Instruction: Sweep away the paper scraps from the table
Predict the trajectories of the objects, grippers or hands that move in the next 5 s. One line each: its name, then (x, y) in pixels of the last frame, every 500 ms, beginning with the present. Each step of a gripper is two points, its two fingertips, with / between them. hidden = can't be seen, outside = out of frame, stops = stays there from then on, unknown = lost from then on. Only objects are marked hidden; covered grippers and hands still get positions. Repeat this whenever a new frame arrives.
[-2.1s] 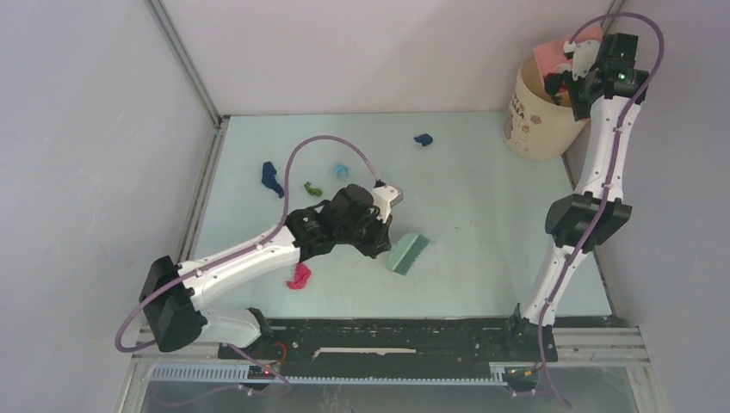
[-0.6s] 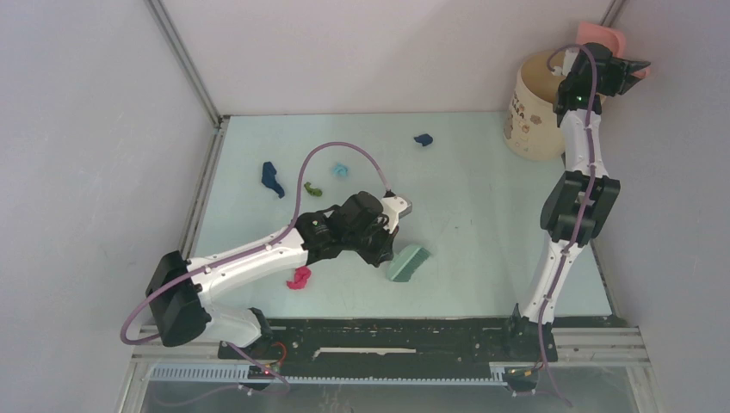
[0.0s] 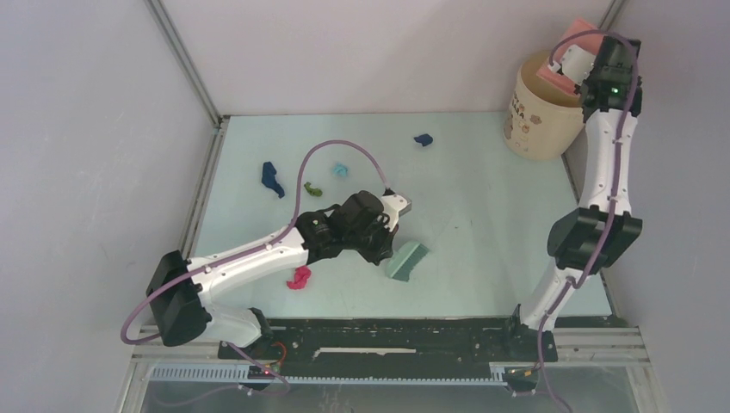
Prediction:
green hand brush: (404, 259) (401, 245) (399, 237) (400, 238) (403, 241) (405, 217) (419, 155) (416, 150) (389, 200) (353, 216) (338, 217)
pink dustpan: (574, 59) (516, 156) (480, 216) (479, 213) (479, 218) (484, 210) (487, 207) (485, 211) (471, 222) (453, 244) (443, 253)
small dark blue paper scrap: (423, 139) (423, 139) (423, 139) (423, 139) (423, 139) (423, 139) hidden (420, 151) (403, 190) (370, 223) (360, 221)
robot's left gripper: (391, 253)/(391, 253) (392, 240)/(392, 240) (390, 231)/(390, 231) (391, 233)/(391, 233) (394, 237)/(394, 238) (394, 212)/(394, 212) (402, 151)/(403, 151) (401, 149)/(401, 149) (365, 201)/(365, 201) (333, 212)/(334, 212) (329, 205)/(329, 205)
robot's right gripper: (625, 95)/(632, 87) (546, 198)/(552, 192) (505, 253)/(510, 249) (501, 254)/(510, 248) (500, 253)/(511, 246) (510, 243)/(516, 239) (511, 246)/(517, 243) (506, 247)/(512, 244) (502, 253)/(508, 249) (491, 271)/(494, 264) (487, 273)/(490, 266)

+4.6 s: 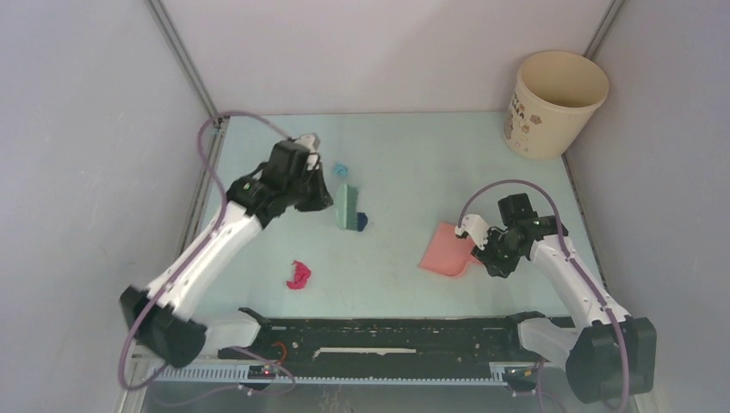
green hand brush: (343, 205) (335, 221) (382, 239) (374, 236) (312, 260) (285, 276) (333, 269) (371, 227) (364, 188) (358, 151) (366, 173)
pink dustpan: (449, 251) (440, 254) (421, 251) (416, 249) (405, 267) (396, 279) (394, 280) (399, 267) (404, 246) (408, 225) (405, 222)
small dark blue paper scrap: (360, 221) (360, 221) (404, 250) (413, 257) (398, 274) (387, 286) (392, 286) (412, 277) (415, 256) (417, 237) (413, 233)
magenta paper scrap: (299, 276) (299, 276) (299, 276) (299, 276) (299, 276) (307, 277) (347, 278) (397, 269) (401, 247) (405, 226) (402, 221)
light blue paper scrap: (340, 170) hidden hidden hidden hidden (340, 170) (340, 170) hidden hidden (340, 170) (352, 182)
robot's left gripper: (331, 202)/(331, 202) (337, 207)/(337, 207) (380, 227)/(380, 227) (369, 221)/(369, 221) (288, 241)/(288, 241) (287, 261)/(287, 261) (338, 256)/(338, 256) (356, 214)/(356, 214) (351, 157)/(351, 157) (339, 146)/(339, 146) (357, 174)/(357, 174)
robot's right gripper: (491, 272)/(494, 265) (482, 274)/(485, 267) (462, 273)/(465, 267) (457, 270)/(460, 264) (446, 282)/(447, 274) (441, 291)/(442, 284) (440, 292)/(441, 285) (444, 283)/(446, 277) (451, 272)/(455, 266) (447, 251)/(451, 245) (441, 248)/(446, 243)

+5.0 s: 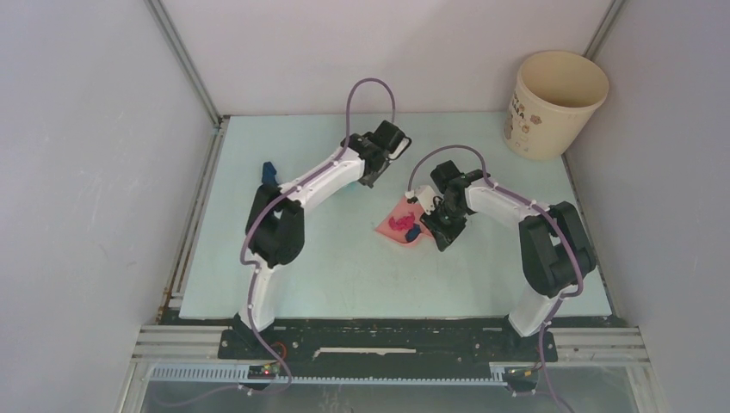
green hand brush: (367, 176) (355, 180) (344, 184) (355, 200) (386, 205) (396, 199) (382, 213) (368, 228) (375, 231) (380, 235) (382, 240)
pink dustpan: (405, 222) (407, 225) (409, 227) (410, 228) (412, 227) (424, 209) (444, 184) (464, 158) (526, 109) (577, 74) (590, 53)
small dark blue paper scrap: (413, 233) (415, 235) (417, 238) (418, 240) (422, 237) (429, 220) (450, 198) (472, 175) (530, 125) (581, 90) hidden
magenta paper scrap: (401, 221) (406, 224) (410, 228) (412, 229) (417, 228) (423, 210) (444, 186) (465, 162) (526, 111) (578, 78) hidden
light blue paper scrap: (354, 184) (367, 200) (381, 216) (388, 220) (403, 226) (409, 217) (430, 196) (451, 175) (510, 122) (562, 88) (570, 81)
robot's left gripper: (359, 177)/(359, 177) (389, 192)/(389, 192) (342, 168)/(342, 168) (362, 193)/(362, 193) (394, 202)/(394, 202) (386, 186)/(386, 186) (358, 175)/(358, 175) (349, 222)/(349, 222) (361, 226)/(361, 226) (364, 231)/(364, 231) (365, 235)/(365, 235)
robot's right gripper: (441, 248)/(446, 243) (445, 250)/(449, 245) (446, 252)/(450, 247) (446, 255)/(450, 250) (446, 254)/(450, 249) (450, 241)/(455, 236) (455, 233)/(460, 227) (483, 214)/(489, 209) (540, 153)/(549, 151) (585, 118)/(594, 118) (607, 99)/(616, 93)

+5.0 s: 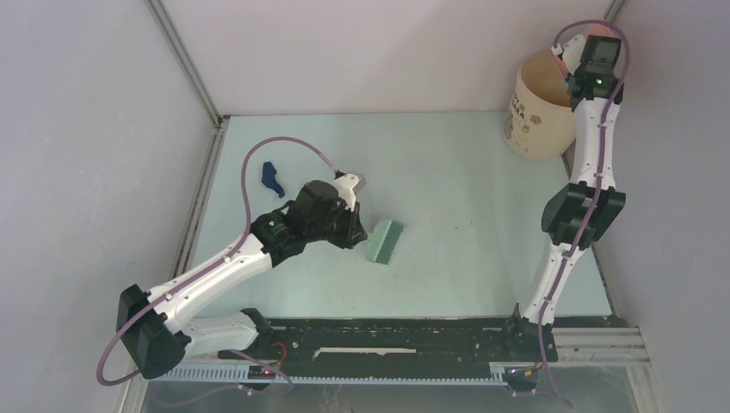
green hand brush: (382, 241) (381, 241) (367, 234) (319, 217) (332, 192) (340, 177) (353, 200) (378, 206) (319, 160) (306, 165) (324, 191)
pink dustpan: (590, 51) (595, 59) (615, 41) (536, 91) (445, 184) (406, 223) (398, 228) (397, 238) stops
green paper scrap: hidden hidden hidden hidden hidden (313, 189) (356, 210) (403, 242) stops
long dark blue paper scrap: (271, 179) (271, 179) (271, 179) (271, 179) (271, 179) (271, 179) (271, 179) (271, 179) (271, 179) (280, 181) (324, 199)
robot's left gripper: (365, 235)/(365, 235) (366, 237)/(366, 237) (357, 236)/(357, 236) (324, 195)/(324, 195) (304, 176)/(304, 176) (317, 176)/(317, 177) (354, 194)/(354, 194) (374, 202)/(375, 202) (297, 155)/(297, 155) (270, 170)/(270, 170) (320, 187)/(320, 187)
robot's right gripper: (609, 97)/(618, 91) (624, 81)/(626, 72) (651, 71)/(655, 62) (585, 118)/(593, 110) (477, 224)/(481, 217) (446, 242)/(449, 237) (438, 249)/(441, 244) (438, 264)/(441, 259) stops

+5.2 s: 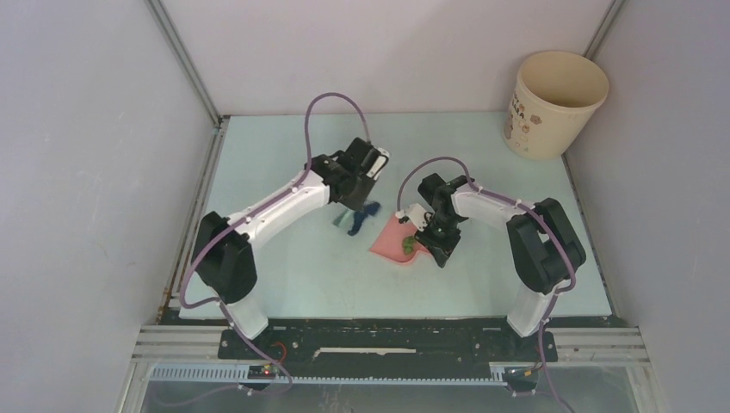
green hand brush: (346, 211) (374, 222) (361, 231) (347, 239) (381, 247) (416, 247) (399, 232) (391, 224) (414, 218) (403, 207) (364, 193)
pink dustpan: (398, 240) (398, 240) (424, 239) (450, 238) (457, 248) (452, 253) (449, 242) (447, 237) (444, 237) (446, 244) (451, 254)
green paper scrap: (408, 244) (412, 246) (431, 245) (450, 244) (449, 253) (453, 264) (455, 259) (453, 254) (450, 254) (453, 261) (461, 269)
long dark blue paper scrap: (363, 217) (405, 255) (422, 254) (440, 252) (437, 253) (444, 256) (432, 242) (424, 234) (420, 227) (421, 227) (427, 233)
robot's left gripper: (356, 204)/(356, 204) (365, 214)/(365, 214) (325, 223)/(325, 223) (343, 230)/(344, 230) (383, 234)/(383, 234) (416, 236)/(416, 236) (384, 216)/(384, 217) (373, 224)/(373, 224) (406, 204)/(406, 204) (406, 196)/(406, 196) (360, 177)/(360, 177)
robot's right gripper: (441, 264)/(444, 259) (441, 265)/(445, 259) (452, 261)/(456, 256) (495, 260)/(500, 253) (504, 285)/(508, 278) (493, 285)/(497, 279) (492, 277)/(497, 271) (488, 274)/(492, 268) (484, 275)/(488, 269) (486, 277)/(491, 271) (498, 286)/(503, 280)

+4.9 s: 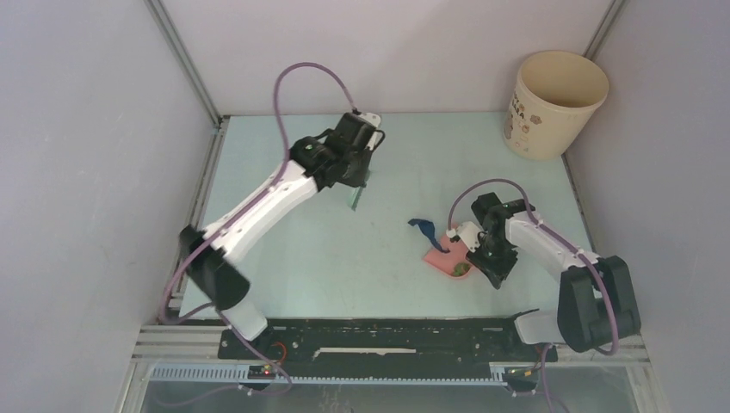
green hand brush: (358, 191) (408, 211) (431, 208) (421, 180) (406, 178) (376, 194) (364, 237) (360, 252) stops
pink dustpan: (452, 254) (448, 251) (446, 243) (444, 228) (448, 218) (468, 189) (509, 127) (565, 77) (597, 55) (602, 46) (612, 50)
green paper scrap: (461, 269) (459, 266) (457, 256) (456, 244) (458, 236) (474, 209) (508, 150) (559, 102) hidden hidden hidden
long dark blue paper scrap: (428, 233) (424, 237) (443, 234) (438, 215) (440, 205) (463, 179) (504, 116) (556, 67) hidden hidden hidden
robot's left gripper: (357, 177)/(358, 177) (406, 194)/(406, 194) (418, 190)/(418, 190) (410, 161)/(410, 161) (402, 165)/(402, 165) (352, 177)/(352, 177) (351, 230)/(351, 230) (350, 240)/(350, 240) stops
robot's right gripper: (497, 285)/(502, 279) (495, 282)/(499, 277) (487, 278)/(492, 273) (481, 268)/(486, 263) (482, 262)/(487, 257) (491, 247)/(497, 242) (524, 188)/(531, 185) (590, 123)/(599, 120) (630, 93)/(638, 86) (654, 65)/(656, 56) (660, 81)/(665, 71)

